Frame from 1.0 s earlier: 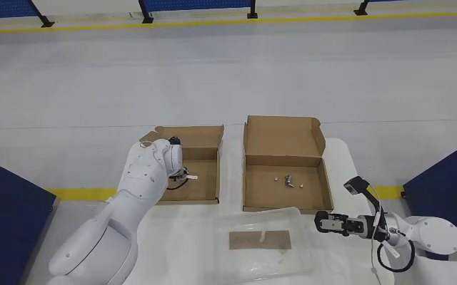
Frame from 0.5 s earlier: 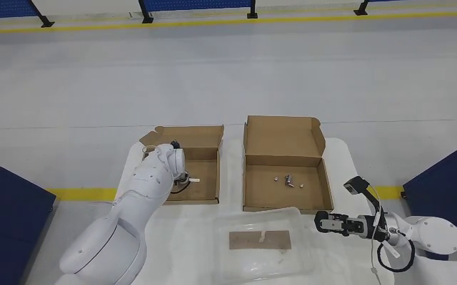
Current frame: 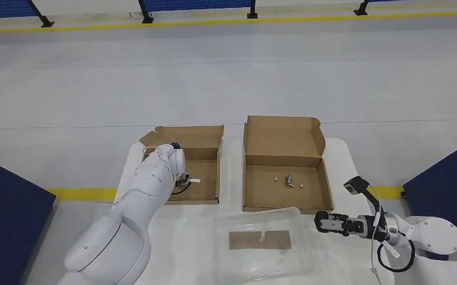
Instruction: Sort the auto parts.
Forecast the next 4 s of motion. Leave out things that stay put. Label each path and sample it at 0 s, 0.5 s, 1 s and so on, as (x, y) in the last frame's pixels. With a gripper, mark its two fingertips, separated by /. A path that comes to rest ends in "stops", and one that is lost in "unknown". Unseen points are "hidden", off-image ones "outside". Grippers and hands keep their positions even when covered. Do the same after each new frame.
robot's left gripper: (177, 180)/(178, 180) (174, 179)/(182, 178) (162, 172)/(194, 168) (167, 167)/(198, 164) (175, 168)/(202, 160) (183, 177)/(192, 167) (183, 200)/(187, 195) (182, 202)/(186, 200) unknown

